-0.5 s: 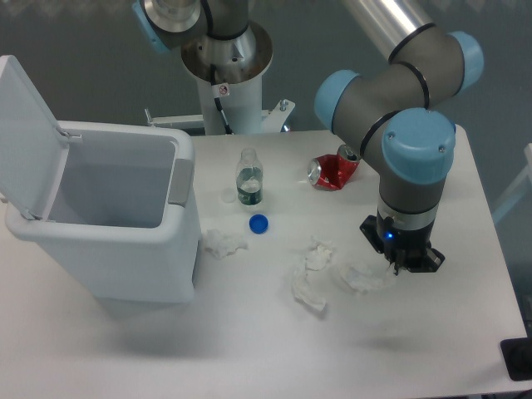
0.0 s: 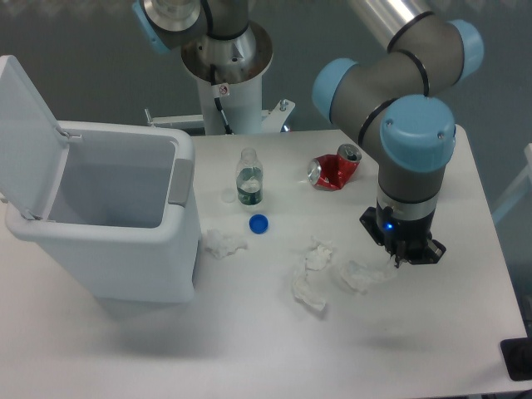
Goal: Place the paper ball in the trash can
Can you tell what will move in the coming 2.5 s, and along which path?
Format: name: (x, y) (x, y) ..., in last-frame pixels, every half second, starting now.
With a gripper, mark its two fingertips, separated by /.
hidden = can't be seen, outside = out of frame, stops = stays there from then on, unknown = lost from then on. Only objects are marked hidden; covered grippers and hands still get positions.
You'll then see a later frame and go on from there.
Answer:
crumpled white paper ball: (367, 273) (336, 263) (221, 220) (131, 188) hidden hidden
gripper: (397, 263)/(397, 263) (361, 254)/(361, 254) (273, 211)/(273, 211) (152, 185)/(150, 183) (145, 182)/(108, 147) (204, 187)/(154, 164)

